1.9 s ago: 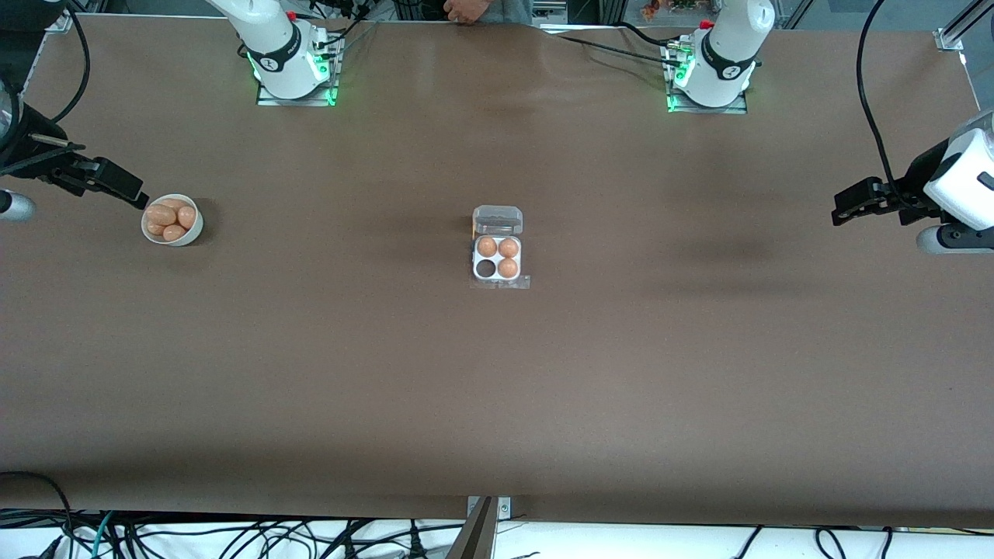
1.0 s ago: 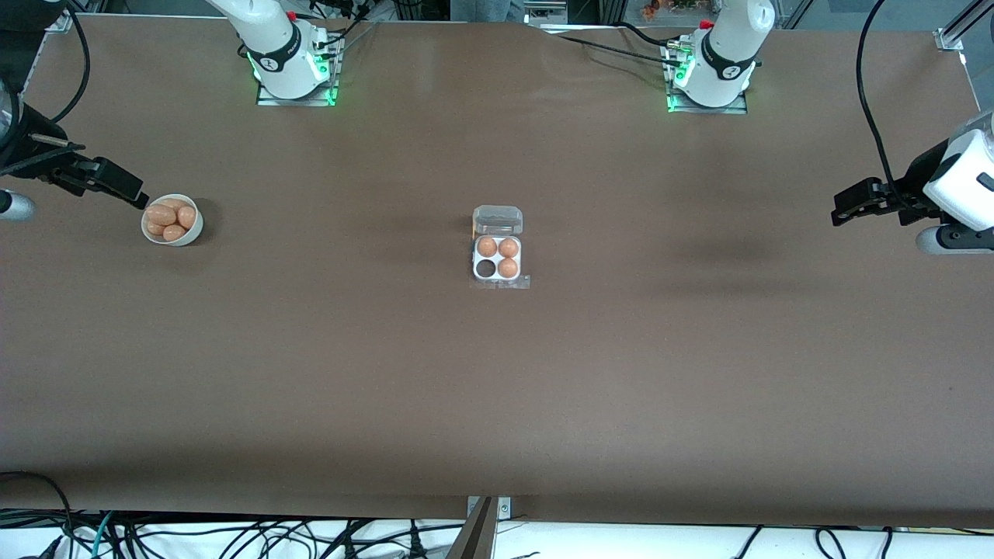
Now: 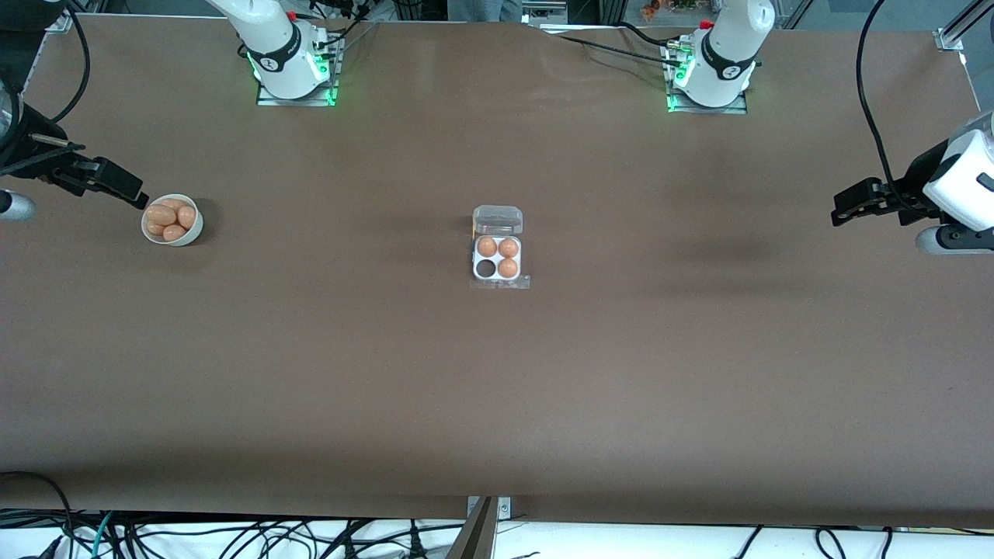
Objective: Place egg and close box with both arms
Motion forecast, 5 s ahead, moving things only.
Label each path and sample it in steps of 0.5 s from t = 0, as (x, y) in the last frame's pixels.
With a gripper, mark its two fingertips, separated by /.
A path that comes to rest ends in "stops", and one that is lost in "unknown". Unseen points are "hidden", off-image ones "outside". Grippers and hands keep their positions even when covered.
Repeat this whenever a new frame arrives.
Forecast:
robot's right gripper: (85, 191)/(142, 203) (85, 191)/(142, 203) (87, 191)/(144, 203) (101, 207)/(153, 219) (110, 231)/(155, 238) (122, 225)/(162, 226) (131, 217)/(168, 215) (144, 216)/(168, 215) (148, 215)/(168, 215) (150, 215)/(169, 215) (142, 219)/(161, 218)

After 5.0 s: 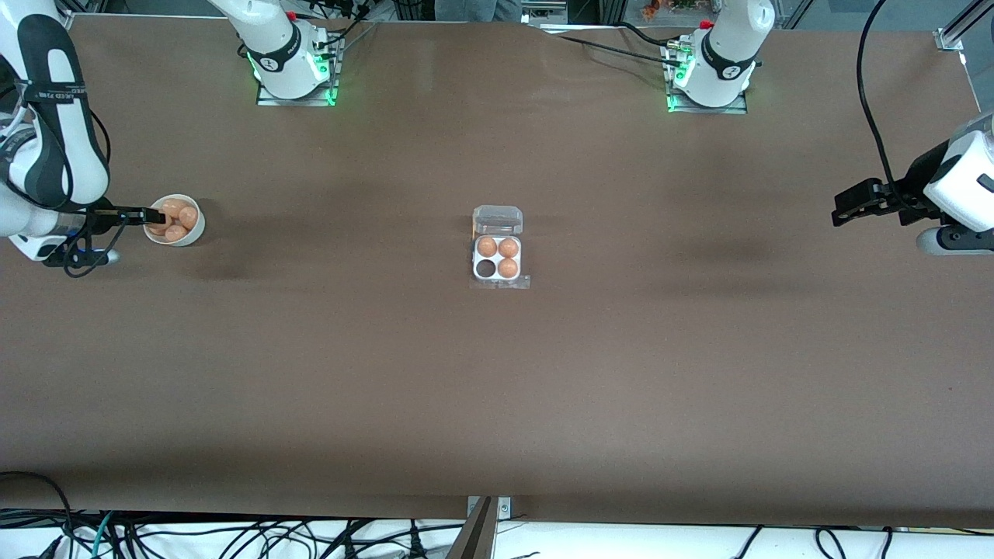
brown egg: (157, 217) (202, 247) (342, 258) (481, 269) stops
robot's left gripper: (837, 219)/(899, 218) (837, 219)/(899, 218) (836, 218)/(899, 217) (836, 218)/(898, 217) (836, 218)/(898, 216) (836, 217)/(898, 216) (836, 217)/(898, 216) (833, 217)/(894, 216) (797, 209)/(826, 208) (687, 193)/(699, 192) (598, 167)/(603, 166)
robot's right gripper: (142, 219)/(161, 218) (186, 247)/(208, 248) (304, 252)/(327, 257) (419, 253)/(440, 260) (469, 255)/(488, 262) (474, 251)/(493, 259) (471, 254)/(503, 266) (453, 272)/(491, 290) (386, 282)/(429, 298) (285, 297)/(332, 309) (160, 270)/(208, 282)

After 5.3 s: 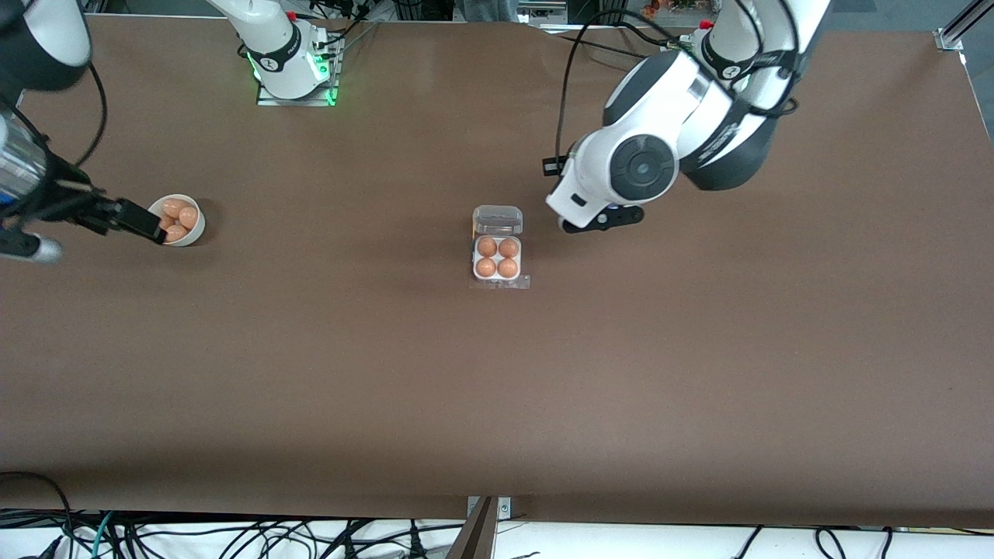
clear plastic egg box lid: (497, 219) hidden hidden hidden (497, 235) (497, 254) stops
robot's left gripper: (571, 160)/(573, 160) (528, 160)/(530, 159) (506, 164)/(508, 164) (492, 175)/(494, 174) (499, 202)/(500, 202) (499, 240)/(503, 239) (568, 261)/(607, 254) (725, 279)/(785, 273) (803, 278)/(865, 272) (873, 232)/(942, 230) (842, 210)/(905, 211)
robot's right gripper: (111, 231)/(163, 240) (64, 187)/(124, 197) (69, 185)/(128, 194) stops

